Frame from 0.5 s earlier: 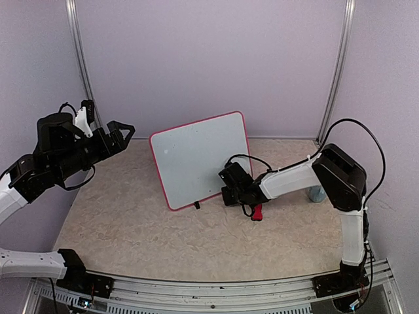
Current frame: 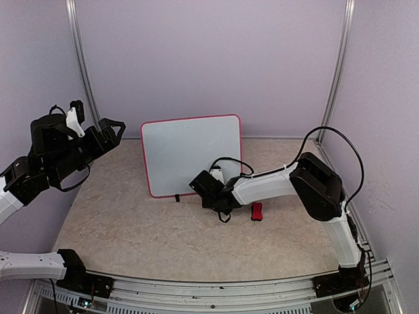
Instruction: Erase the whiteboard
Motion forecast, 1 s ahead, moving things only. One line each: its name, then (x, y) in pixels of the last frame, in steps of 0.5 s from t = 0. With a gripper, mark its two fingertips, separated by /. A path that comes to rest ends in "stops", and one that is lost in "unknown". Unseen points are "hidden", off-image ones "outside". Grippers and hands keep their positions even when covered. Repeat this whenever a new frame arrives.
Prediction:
robot's left gripper: (102, 139)/(123, 124) (104, 144)/(126, 131) (109, 163)/(133, 157)
robot's right gripper: (214, 196)/(217, 196) (203, 206)/(223, 204) (226, 188)/(254, 178)

